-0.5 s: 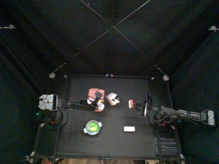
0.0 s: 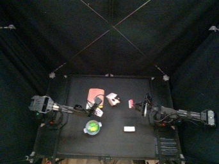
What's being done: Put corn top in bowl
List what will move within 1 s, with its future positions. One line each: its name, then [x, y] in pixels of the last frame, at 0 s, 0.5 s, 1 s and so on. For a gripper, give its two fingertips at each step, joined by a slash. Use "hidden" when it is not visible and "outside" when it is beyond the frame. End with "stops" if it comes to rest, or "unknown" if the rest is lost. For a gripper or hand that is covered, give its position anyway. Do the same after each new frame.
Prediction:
yellow corn top: [100, 106] [95, 123] [92, 126]
left gripper: [100, 108]/[100, 104] [94, 124]/[95, 121] [91, 128]/[92, 125]

